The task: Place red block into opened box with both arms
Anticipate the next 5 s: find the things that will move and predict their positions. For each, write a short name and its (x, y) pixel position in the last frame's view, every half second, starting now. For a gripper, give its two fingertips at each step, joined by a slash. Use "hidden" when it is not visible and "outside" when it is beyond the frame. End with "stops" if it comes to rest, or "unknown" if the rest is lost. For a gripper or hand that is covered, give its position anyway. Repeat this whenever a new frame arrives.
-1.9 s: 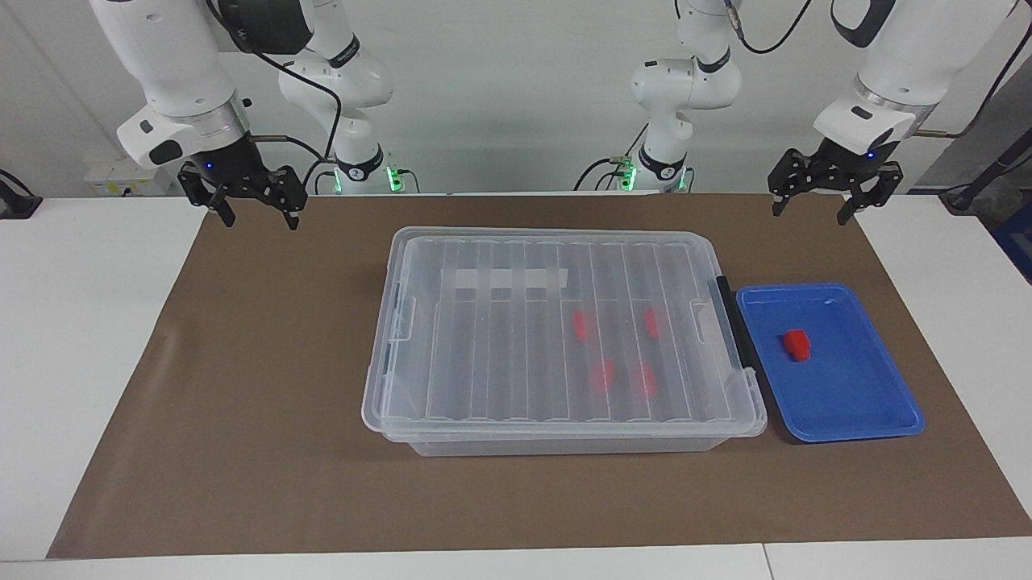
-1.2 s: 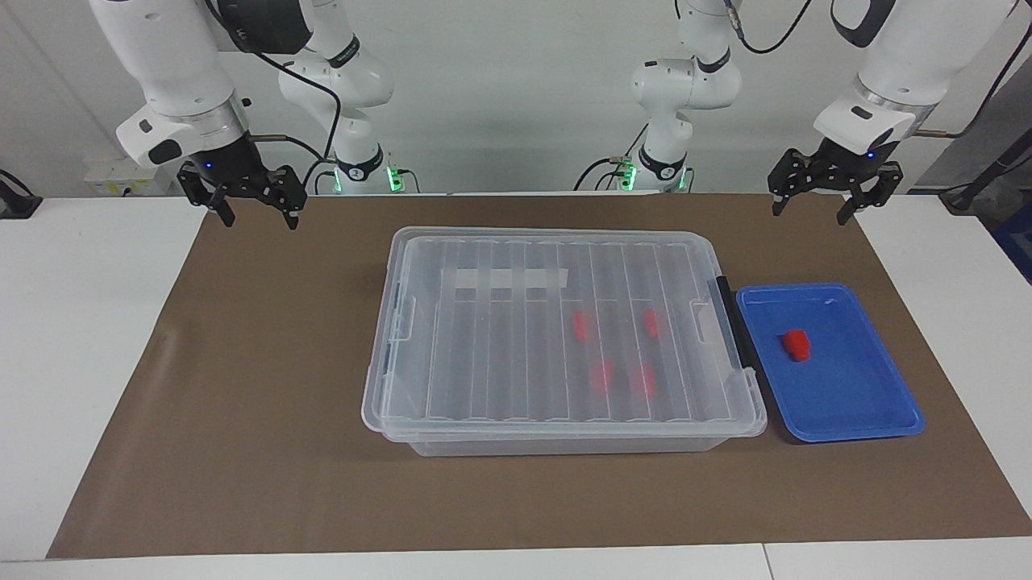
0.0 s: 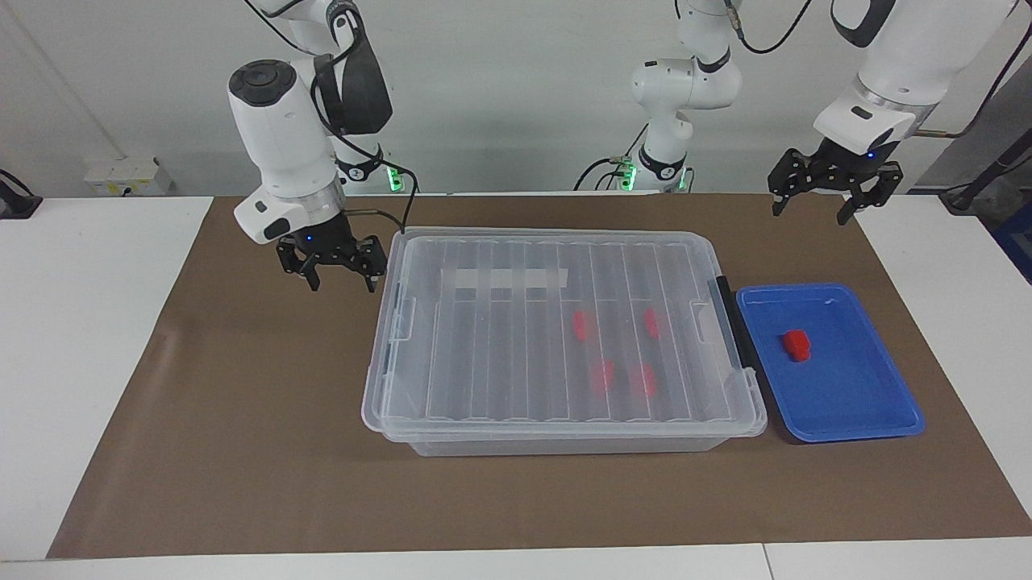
clear plastic lid: (558, 327) (558, 327) (558, 327) (533, 327) (486, 327) (450, 327) (425, 327) stops
robot's left gripper: (780, 211)/(841, 219) (780, 211)/(841, 219) (780, 211)/(841, 219) (780, 211)/(841, 219) (780, 211)/(841, 219) (780, 211)/(841, 219) (780, 211)/(841, 219) (802, 209)/(861, 214) (831, 246)/(886, 243) (815, 302)/(864, 298) (808, 335)/(850, 329)
robot's right gripper: (318, 286)/(370, 288) (339, 304)/(388, 306) (340, 305)/(389, 307) (325, 309)/(375, 309) (274, 310)/(326, 305) (241, 314)/(293, 300) (215, 315)/(267, 296) (211, 315)/(263, 295) (223, 276)/(277, 265) (243, 235)/(299, 236) (225, 205)/(285, 208)

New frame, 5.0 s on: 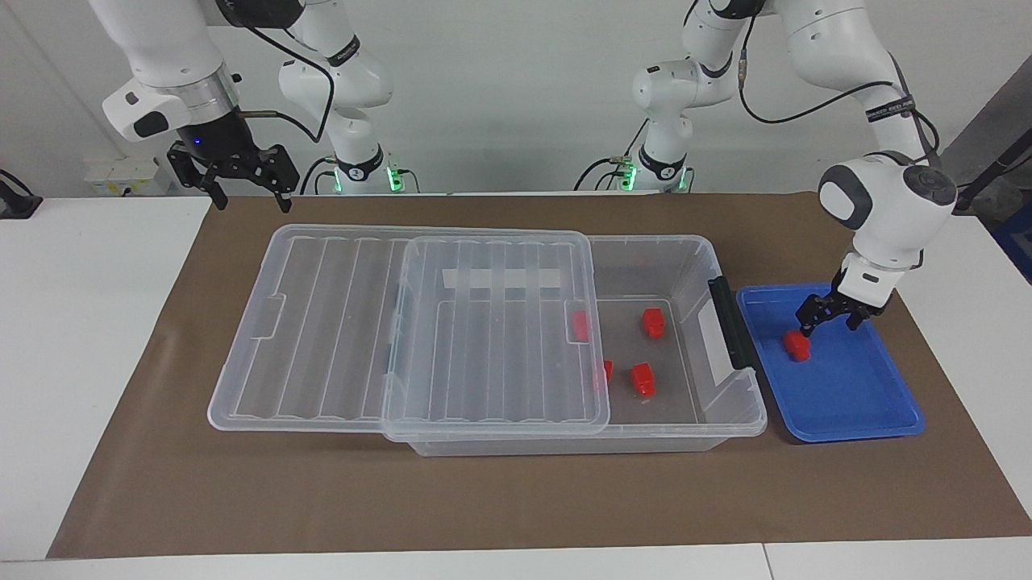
red block: (797, 345) (798, 346) (800, 346) (801, 346) (813, 329) (777, 294) (690, 303) (653, 305) (636, 314) (630, 328) (628, 337)
robot's left gripper: (808, 335)/(851, 328) (785, 350)/(824, 342) (788, 352)/(817, 346) (792, 352)/(807, 349) (802, 332)/(817, 330) (758, 295)/(773, 289) (666, 304)/(681, 297) (643, 311)/(656, 304) (624, 320)/(637, 315) (620, 340)/(633, 335) (620, 344)/(634, 339)

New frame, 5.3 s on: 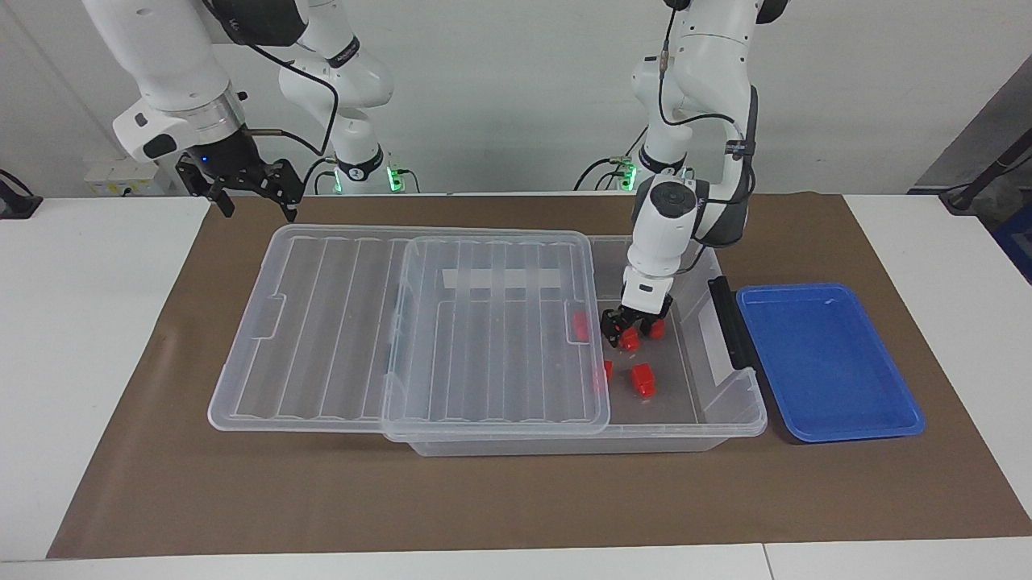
clear plastic lid: (419, 327) (419, 327) (419, 327) (419, 327) (419, 327) (420, 327) (426, 327) (446, 327) (483, 327) (524, 327) (550, 327)
robot's left gripper: (614, 346)/(642, 335) (614, 346)/(642, 335) (614, 344)/(643, 332) (632, 316)/(662, 301) (724, 262)/(774, 250) (781, 231)/(834, 225) (780, 226)/(835, 220) (792, 222)/(850, 217) (793, 217)/(851, 213) (786, 222)/(843, 218) (785, 222)/(842, 218)
robot's right gripper: (232, 212)/(290, 217) (232, 212)/(290, 217) (232, 213)/(289, 218) (243, 240)/(264, 243) (232, 289)/(232, 289) (225, 335)/(225, 335) (236, 340)/(237, 340) (258, 340)/(258, 340) (302, 335)/(303, 335) (344, 329)/(344, 329) (367, 324)/(368, 324)

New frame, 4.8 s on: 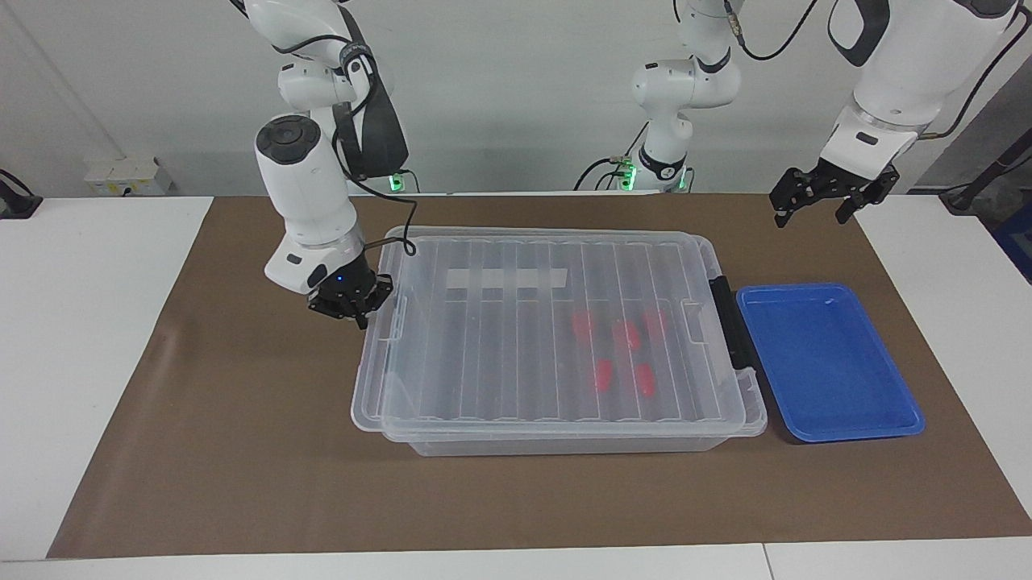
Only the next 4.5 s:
robot's right gripper: (362, 325)/(363, 325) (369, 324)/(370, 323) (373, 323)/(373, 323) (369, 318)/(370, 318) (328, 291)/(333, 291) (246, 253)/(295, 256) (231, 204)/(288, 209) stops

